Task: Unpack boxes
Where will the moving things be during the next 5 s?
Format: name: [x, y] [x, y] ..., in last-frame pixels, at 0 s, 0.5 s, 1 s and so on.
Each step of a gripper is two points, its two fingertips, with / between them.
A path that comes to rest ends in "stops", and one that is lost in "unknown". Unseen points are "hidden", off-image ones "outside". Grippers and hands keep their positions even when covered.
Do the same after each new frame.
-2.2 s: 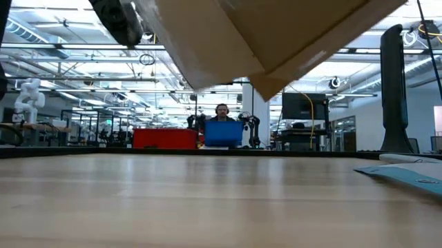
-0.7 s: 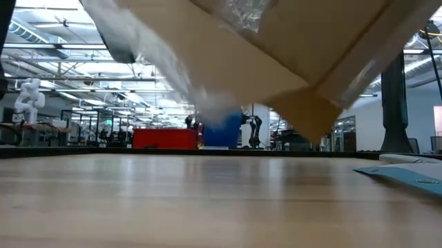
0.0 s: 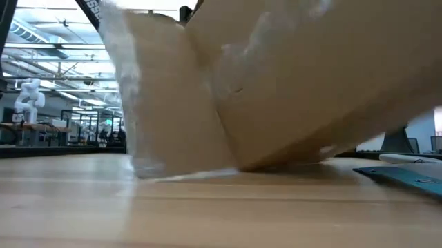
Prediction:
brown cardboard box: [290, 69] [283, 79] [285, 79] [301, 79] [308, 79] [303, 79] [303, 79] [304, 73] [304, 58] [307, 44] [308, 43]
left gripper: [124, 55]/[134, 51] [117, 41]/[126, 37] outside outside outside outside outside outside outside outside outside

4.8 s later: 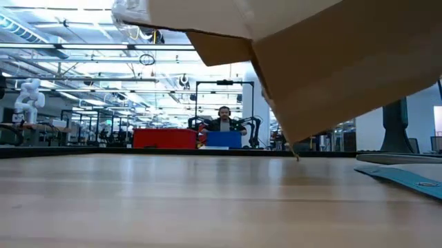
brown cardboard box: [311, 38] [304, 52] [294, 55] [280, 54] [280, 49] [284, 35] [286, 23] [284, 21] [287, 24] stops
bubble wrap sheet: hidden hidden hidden hidden hidden hidden hidden hidden [209, 41] [169, 110] [162, 107]
black desk calculator: hidden hidden hidden hidden hidden hidden hidden hidden [275, 88] [218, 165] [218, 165]
small white printed box: hidden hidden hidden hidden hidden hidden hidden hidden [313, 142] [296, 163] [296, 163]
flat white packet: hidden hidden hidden hidden hidden hidden hidden hidden [271, 149] [243, 152] [243, 152]
right gripper: outside outside [414, 14]/[411, 8] [378, 8]/[375, 2] outside outside outside outside outside outside outside

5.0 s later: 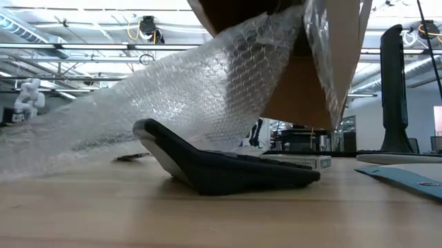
brown cardboard box: [287, 24] [289, 24] [294, 24] [294, 10] [262, 28] [273, 34] [283, 41] [277, 67] [285, 67] [295, 60] [314, 51]
bubble wrap sheet: [162, 107] [166, 103] [166, 117] [138, 110] [97, 124] [92, 124] [86, 124] [78, 152] [75, 144] [73, 127] [73, 105]

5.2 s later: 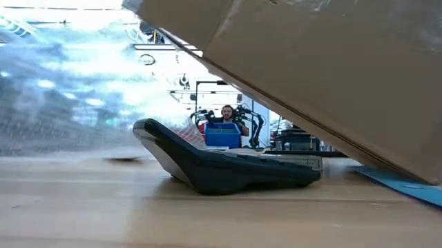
brown cardboard box: [321, 48] [321, 48] [326, 49] [343, 56] [360, 66] [362, 68] [356, 67] [348, 65] [346, 64] [344, 63] [342, 62]
bubble wrap sheet: [73, 96] [73, 93] [69, 96] [90, 83] [145, 55] hidden hidden hidden hidden hidden hidden
black desk calculator: [218, 165] [218, 165] [217, 165] [206, 165] [186, 163] stops
small white printed box: [288, 164] [288, 164] [283, 163] [267, 162] [254, 161] [252, 161] stops
mesh pouch with blue edge: [413, 181] [409, 182] [400, 188] [373, 201] [353, 201] [355, 201] [356, 201] [356, 201] [362, 201] [368, 200] [373, 200]
flat white packet: [238, 153] [238, 153] [235, 153] [226, 152] [218, 152] stops
left gripper: outside [106, 27]/[112, 25] [103, 48]/[109, 47] [86, 45]/[92, 44] outside outside outside outside outside outside outside

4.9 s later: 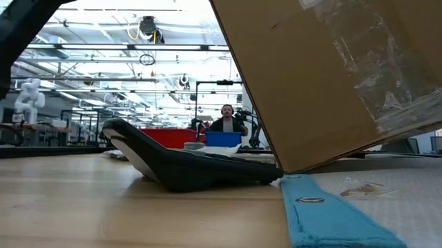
brown cardboard box: [342, 62] [342, 62] [358, 70] [364, 77] [370, 80] [378, 81] [383, 81] stops
mesh pouch with blue edge: [373, 200] [375, 200] [379, 200] [378, 200] [384, 196] [394, 190] stops

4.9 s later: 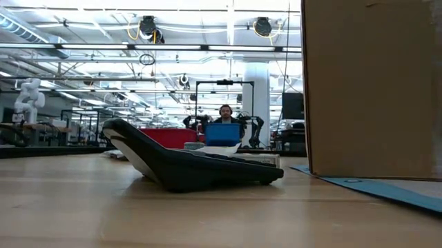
brown cardboard box: [383, 81] [383, 81] [387, 72] [384, 75] [382, 78] stops

